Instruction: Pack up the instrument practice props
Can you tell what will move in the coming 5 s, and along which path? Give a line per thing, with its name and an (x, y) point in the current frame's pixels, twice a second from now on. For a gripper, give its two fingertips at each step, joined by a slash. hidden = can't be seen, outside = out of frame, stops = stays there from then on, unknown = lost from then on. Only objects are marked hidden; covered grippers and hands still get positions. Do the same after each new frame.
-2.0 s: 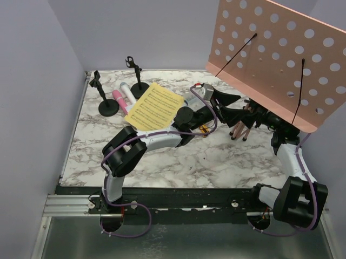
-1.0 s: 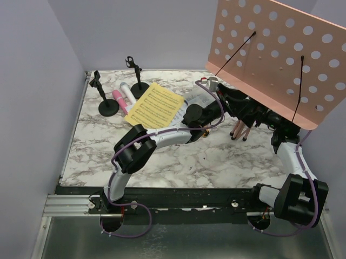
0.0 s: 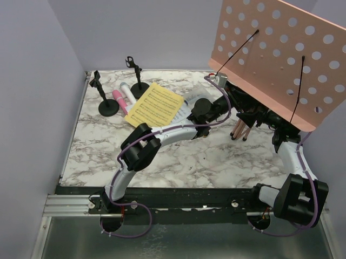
robot's left gripper: (257, 90)/(262, 94) (259, 89)/(263, 94) (258, 89)/(264, 94) (258, 90)/(266, 98) (256, 91)/(264, 97) (258, 90)/(265, 94) (260, 89)/(267, 92) (261, 87)/(267, 90) (263, 87)/(267, 90) (264, 89)/(267, 91) (260, 88)/(264, 90)
robot's right gripper: (237, 114)/(242, 107) (237, 113)/(243, 107) (238, 113)/(243, 107) (237, 113)/(243, 107) (237, 113)/(243, 107) (237, 113)/(243, 107) (238, 113)/(243, 107) (238, 113)/(243, 107) (238, 113)/(244, 107) (234, 119)/(243, 109) (233, 120)/(242, 110)

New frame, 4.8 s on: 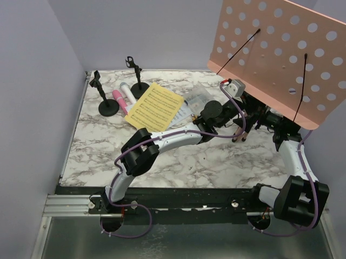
pink perforated music stand: (281, 61) (277, 58) (275, 56) (273, 55) (270, 53) (270, 53) (271, 53) (273, 54) (274, 56) (270, 56) (264, 55)
robot's left gripper: (262, 88)/(265, 91) (258, 87)/(261, 90) (257, 87)/(261, 89) (257, 86)/(260, 88) (255, 86)/(258, 88) (254, 86)/(260, 90) (255, 87)/(259, 89) (257, 87)/(259, 89) (257, 88)/(259, 90) (253, 89)/(256, 91) (249, 90)/(251, 92)
robot's right gripper: (234, 119)/(242, 110) (233, 121)/(240, 111) (233, 121)/(239, 111) (233, 119)/(239, 112) (233, 119)/(237, 114) (233, 119)/(236, 114) (233, 120)/(237, 114) (233, 120)/(237, 114) (231, 125)/(237, 112) (232, 129)/(235, 115) (232, 129)/(235, 116)

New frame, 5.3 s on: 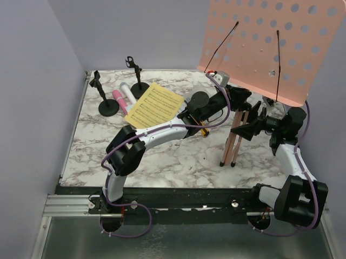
pink perforated music stand: (261, 54) (259, 54) (265, 56) (265, 57) (262, 60) (253, 61) (244, 63) (241, 69) (241, 74) (239, 80) (241, 82)
robot's left gripper: (248, 89)/(250, 91) (246, 89)/(249, 90) (249, 89)/(251, 90) (248, 89)/(250, 90) (245, 90)/(247, 91) (239, 90)/(241, 90) (234, 89)/(236, 89) (232, 94)/(234, 94) (232, 97)/(234, 97) (231, 98)/(233, 98) (230, 99)/(231, 99)
robot's right gripper: (231, 129)/(234, 117) (230, 128)/(232, 117) (229, 126)/(231, 117) (226, 125)/(229, 119) (223, 125)/(225, 121) (222, 123)/(225, 121) (222, 122)/(225, 121) (221, 123)/(224, 122) (221, 122)/(225, 121) (223, 120)/(229, 120) (231, 114)/(239, 114)

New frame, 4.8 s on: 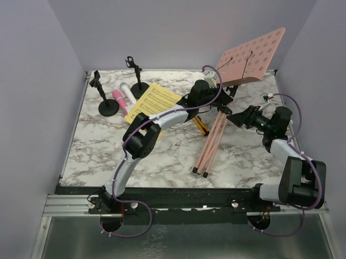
pink perforated music stand: (240, 81) (243, 85) (243, 88) (242, 92) (239, 101) (237, 107) (236, 109) stops
robot's left gripper: (230, 98)/(232, 98) (230, 99)/(231, 99) (229, 102)/(231, 102) (229, 103)/(231, 103) (228, 110)/(229, 110) (238, 102)/(238, 102) (232, 107)/(232, 107) (205, 105)/(215, 110) (151, 103)/(166, 111) (132, 112)/(151, 117) (132, 108)/(151, 112)
robot's right gripper: (227, 116)/(234, 116) (235, 110)/(246, 106) (238, 112)/(250, 105) (237, 114)/(250, 105) (237, 115)/(249, 105) (237, 115)/(249, 105) (237, 115)/(249, 105) (239, 115)/(251, 105) (242, 116)/(253, 106) (252, 101)/(266, 87) (253, 97)/(265, 85)

